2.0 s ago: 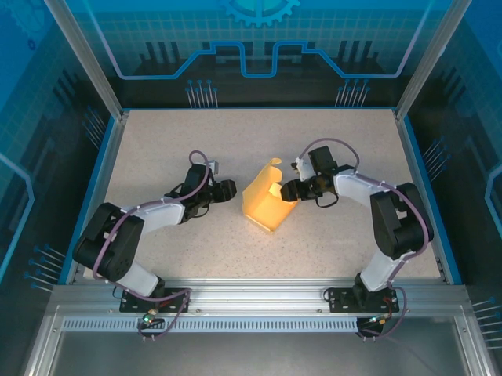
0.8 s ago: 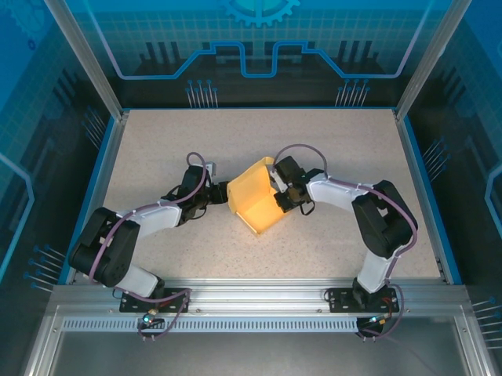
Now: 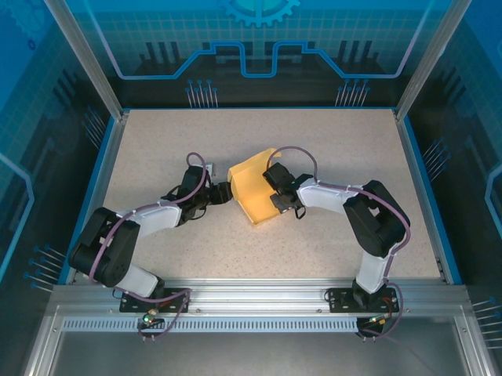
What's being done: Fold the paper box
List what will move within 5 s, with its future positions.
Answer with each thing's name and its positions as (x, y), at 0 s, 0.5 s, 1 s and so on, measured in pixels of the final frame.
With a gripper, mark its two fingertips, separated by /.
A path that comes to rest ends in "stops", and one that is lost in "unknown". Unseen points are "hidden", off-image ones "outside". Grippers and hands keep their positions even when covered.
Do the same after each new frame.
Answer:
yellow paper box: (258, 188) (260, 190) (260, 190) (261, 191) (263, 195) (266, 198) stops
robot's left gripper: (215, 190)/(230, 189) (214, 191)/(229, 189) (213, 180)/(228, 178) (236, 176)/(247, 174) (248, 183)/(257, 182) (250, 184)/(258, 183) (250, 184)/(259, 183) (248, 182)/(259, 180) (227, 162)/(240, 160) (223, 164)/(238, 163) (222, 165)/(237, 164)
robot's right gripper: (286, 200)/(288, 199) (284, 196)/(293, 192) (288, 206)/(304, 204) (279, 208)/(294, 209) (276, 204)/(290, 206) (276, 202)/(290, 204) (274, 199)/(288, 201) (282, 198)/(297, 199) (307, 192)/(324, 193) (310, 187)/(327, 188) (310, 186)/(322, 187)

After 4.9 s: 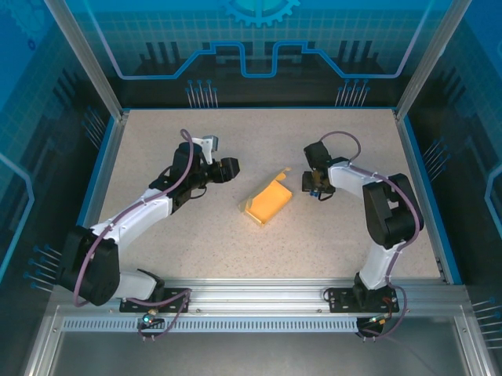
small blue block: (315, 191) (316, 190) hidden hidden (266, 206) stops
robot's left gripper: (222, 164)/(237, 163) (220, 168)/(235, 167) (214, 171)/(230, 171) (213, 172)/(229, 172) (213, 172)/(229, 172) (213, 173)/(229, 172) (215, 181)/(229, 179) (224, 201)/(234, 200) (229, 204)/(239, 203) (229, 202)/(240, 201) (218, 188)/(233, 187)
robot's right gripper: (309, 186)/(322, 187) (312, 187)/(321, 188) (280, 200)/(287, 202) (272, 199)/(278, 202) (266, 197)/(275, 201) (265, 195)/(275, 199) (273, 215)/(283, 218) (274, 227)/(282, 226) (269, 224)/(278, 224) (271, 224)/(279, 223) (298, 200)/(311, 200)

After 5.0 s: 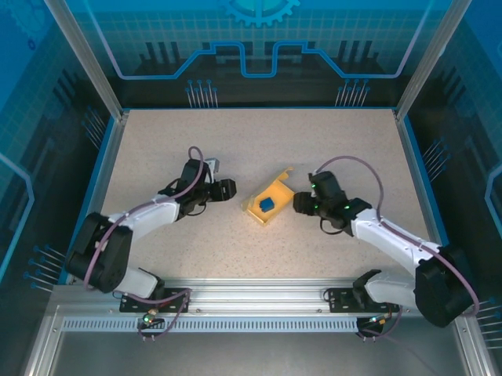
yellow paper box: (268, 198) (267, 199) (265, 201) (264, 201) (263, 201) (262, 201) (261, 200) (260, 198) (259, 195) (262, 191) (267, 186)
small blue block: (267, 204) (264, 205) (262, 206) (261, 206) (260, 207) (258, 207) (257, 207) (256, 206) (255, 206) (258, 202) (263, 197)
robot's left gripper: (219, 188)/(233, 187) (213, 189)/(229, 188) (210, 190)/(225, 190) (205, 195)/(221, 195) (207, 209)/(223, 210) (220, 210)/(235, 216) (228, 202)/(239, 206) (233, 197)/(237, 198) (232, 193)/(235, 194) (237, 184)/(239, 185) (243, 182)/(245, 183)
robot's right gripper: (298, 200)/(311, 200) (300, 187)/(309, 189) (293, 190)/(298, 191) (287, 202)/(293, 202) (286, 194)/(299, 188) (281, 194)/(293, 186) (279, 187)/(285, 182) (279, 185)/(281, 184) (279, 186)/(279, 186) (284, 180)/(284, 180) (288, 177)/(289, 177)

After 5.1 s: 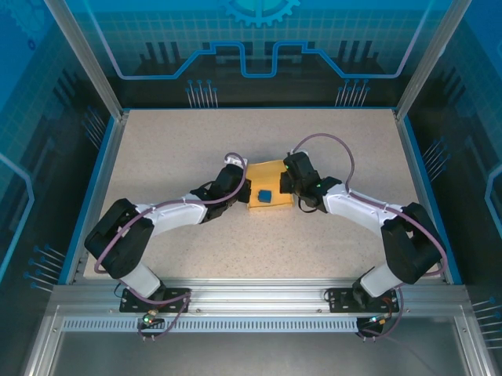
yellow paper box: (268, 185) (267, 191) (267, 198) (267, 200) (267, 200) (267, 201) stops
robot's left gripper: (244, 182)/(246, 182) (245, 185)/(247, 186) (244, 197)/(247, 197) (238, 197)/(248, 198) (232, 198)/(248, 202) (252, 171)/(266, 176) (261, 188)/(272, 193) (262, 192)/(272, 197) (260, 201)/(270, 204) (260, 204)/(271, 207) (260, 204)/(272, 207)
robot's right gripper: (288, 177)/(289, 177) (289, 184)/(290, 184) (290, 193)/(290, 193) (289, 196)/(290, 196) (290, 196)/(291, 196) (290, 196)/(291, 196) (289, 196)/(293, 196) (289, 205)/(301, 201) (289, 188)/(302, 185) (285, 200)/(298, 198) (285, 197)/(298, 195)

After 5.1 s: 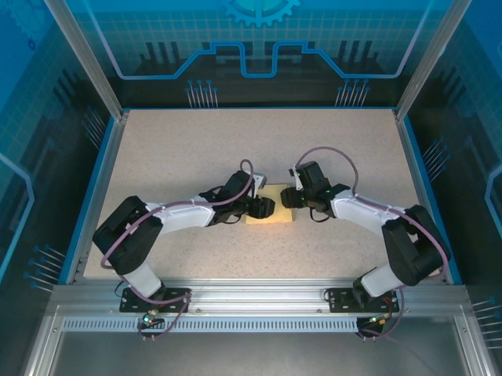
robot's left gripper: (259, 202)/(272, 206) (241, 182)/(258, 185) (232, 175)/(255, 178) (242, 166)/(262, 168) (256, 178)/(269, 179) (246, 202)/(258, 202) (239, 200)/(254, 201) (241, 201)/(256, 203) (239, 200)/(255, 201) (238, 198)/(250, 197) (239, 199)/(246, 198)
robot's right gripper: (285, 197)/(299, 194) (293, 197)/(312, 192) (280, 210)/(304, 200) (270, 221)/(292, 212) (262, 243)/(284, 232) (260, 227)/(280, 221) (264, 210)/(281, 207) (271, 207)/(286, 207) (275, 206)/(284, 208) (273, 204)/(278, 205) (274, 202)/(275, 203)

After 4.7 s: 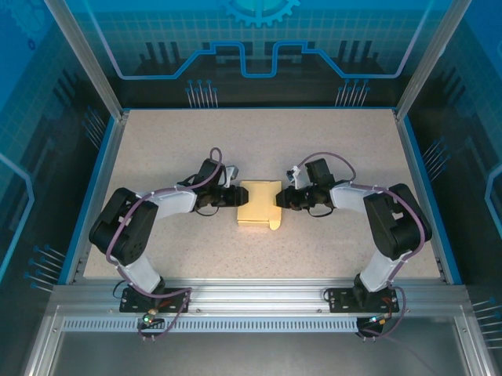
yellow paper box: (260, 204) (260, 204) (259, 201) (259, 200) (260, 201) (258, 201) (257, 201) (259, 199) (262, 196) (262, 192) (259, 188)
robot's left gripper: (239, 199)/(248, 198) (239, 199)/(246, 199) (241, 198)/(248, 197) (243, 199)/(251, 198) (242, 202)/(253, 200) (222, 202)/(238, 203) (238, 209)/(257, 221) (249, 206)/(266, 218) (253, 206)/(262, 212) (248, 196)/(256, 202) (244, 185)/(250, 193)
robot's right gripper: (274, 203)/(277, 204) (275, 203)/(275, 203) (274, 198)/(274, 198) (270, 195)/(270, 195) (260, 196)/(260, 196) (258, 195)/(258, 195) (257, 195)/(257, 195) (257, 195)/(257, 195) (259, 194)/(261, 194) (272, 175)/(281, 174) (284, 176)/(295, 168)

